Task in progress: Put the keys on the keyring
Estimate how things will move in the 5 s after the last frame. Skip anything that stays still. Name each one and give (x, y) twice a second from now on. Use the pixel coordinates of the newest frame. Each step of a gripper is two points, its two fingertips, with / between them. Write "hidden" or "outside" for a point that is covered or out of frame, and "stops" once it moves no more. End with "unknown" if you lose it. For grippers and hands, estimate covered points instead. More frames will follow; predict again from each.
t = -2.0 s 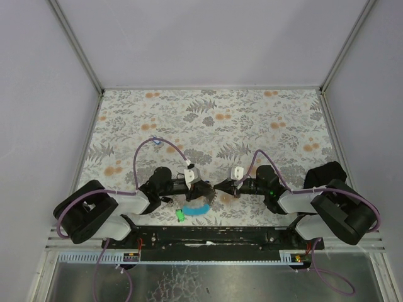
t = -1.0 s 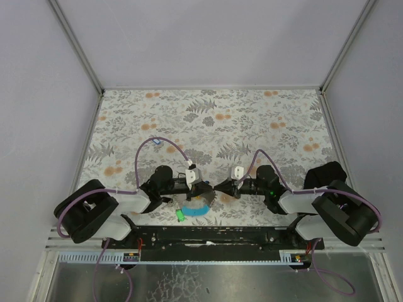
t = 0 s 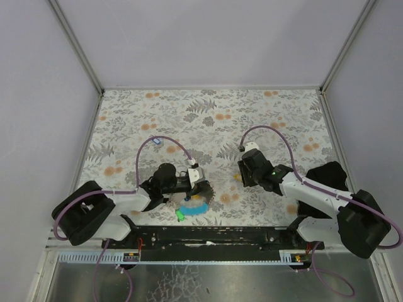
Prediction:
key with yellow tag: (239, 177) (239, 177) (242, 179) (242, 179) (248, 177) (251, 183) (253, 187) hidden hidden (251, 181) (251, 181)
robot's right gripper: (243, 179)/(249, 177) (242, 181)/(249, 179) (233, 173)/(242, 169) (236, 177)/(245, 172) (247, 172)/(257, 170) (250, 179)/(260, 178) (249, 185)/(259, 184) (245, 196)/(255, 196) (234, 184)/(244, 183) (237, 179)/(246, 177) (241, 179)/(245, 177)

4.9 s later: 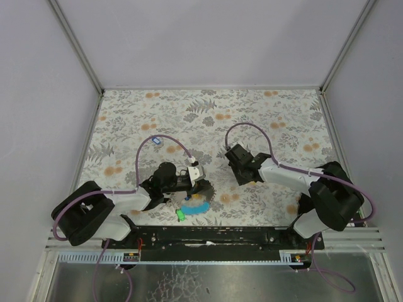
key with yellow tag: (251, 181) (251, 181) (251, 181) (252, 182) (253, 182) hidden (232, 176) hidden hidden hidden hidden
robot's right gripper: (241, 180)/(246, 178) (243, 178)/(245, 177) (244, 180)/(246, 179) (245, 179)/(246, 179) (246, 179)/(246, 179) (244, 175)/(244, 175) (234, 173)/(234, 173) (224, 178)/(224, 178) (221, 185)/(221, 185) (220, 188)/(220, 188) (219, 190)/(219, 190)

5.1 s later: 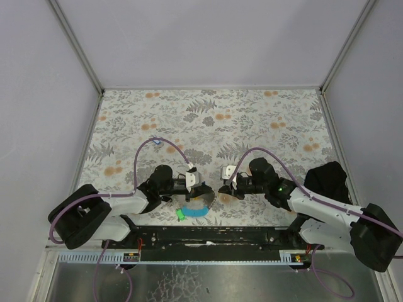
large keyring with blue handle: (196, 201) (196, 201) (196, 201) (196, 201) (196, 201) (196, 200) (197, 200) (198, 199) (198, 198) (197, 195) (198, 192)
robot's left gripper: (213, 191)/(213, 191) (213, 191)/(213, 191) (213, 191)/(213, 191) (213, 191)/(213, 191) (214, 191)/(214, 192) (214, 191)/(214, 191) (215, 188)/(215, 188) (215, 185)/(215, 185) (215, 183)/(215, 183) (212, 180)/(212, 180) (211, 172)/(211, 172)
robot's right gripper: (219, 191)/(219, 191) (219, 191)/(219, 191) (218, 190)/(218, 190) (218, 191)/(218, 191) (218, 191)/(218, 191) (217, 191)/(217, 191) (217, 190)/(217, 190) (218, 188)/(218, 188) (218, 187)/(218, 187) (216, 185)/(216, 185) (216, 178)/(216, 178)

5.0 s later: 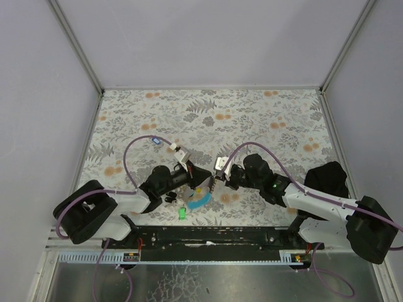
large keyring with blue handle: (198, 191) (198, 188) (200, 189) (200, 190) (200, 190) (201, 190) (201, 191) (205, 189) (203, 188) stops
key with green tag: (182, 213) (183, 208) (184, 208) (184, 208) (186, 208) (186, 208) (187, 207) (193, 206) (193, 206) (193, 208) (195, 205)
key with black tag: (171, 198) (173, 195) (175, 194) (176, 195) (181, 191) (182, 191) (183, 190) (193, 191) (191, 191) (190, 193) (193, 190)
second key with green tag: hidden (192, 196) (195, 195) (196, 196) (198, 196) (199, 196) (200, 197) (208, 199) (207, 201) (207, 201) (209, 197)
robot's left gripper: (211, 171)/(211, 171) (201, 160)/(204, 163) (200, 162)/(206, 169) (206, 170)/(209, 179) (215, 173)/(216, 178) (215, 177)/(215, 181) (217, 179)/(217, 179) (215, 172)/(215, 172) (211, 167)/(211, 167) (207, 166)/(207, 166) (197, 156)/(200, 159)
robot's right gripper: (216, 177)/(216, 177) (214, 172)/(214, 172) (215, 172)/(215, 172) (216, 175)/(216, 175) (217, 176)/(217, 176) (217, 178)/(217, 178) (218, 178)/(218, 178) (217, 175)/(217, 175) (214, 174)/(214, 174) (211, 171)/(211, 171) (210, 165)/(210, 165)

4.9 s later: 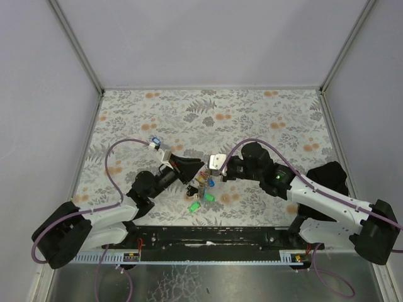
robot's left gripper: (201, 159)/(203, 161) (198, 160)/(200, 165) (205, 165)/(206, 170) (207, 166)/(208, 171) (208, 167)/(208, 167) (206, 165)/(206, 165) (205, 163)/(205, 163) (201, 160)/(202, 161) (199, 162)/(201, 166) (202, 157)/(203, 162) (205, 164)/(206, 169)

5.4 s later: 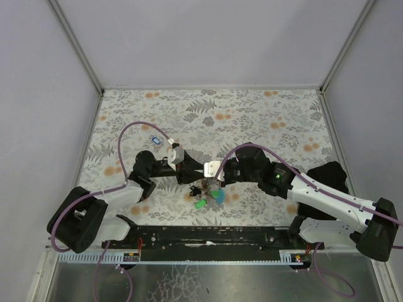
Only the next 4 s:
robot's left gripper: (208, 168)/(209, 174) (208, 170)/(208, 176) (208, 170)/(208, 174) (209, 172)/(209, 172) (208, 168)/(208, 168) (205, 162)/(205, 162) (205, 164)/(205, 164) (204, 168)/(204, 168) (207, 168)/(207, 168)
robot's right gripper: (210, 170)/(210, 170) (210, 171)/(210, 171) (210, 172)/(210, 172) (210, 172)/(210, 172) (213, 172)/(213, 172) (212, 174)/(212, 174) (218, 167)/(218, 167) (219, 166)/(221, 161) (208, 174)/(210, 169)

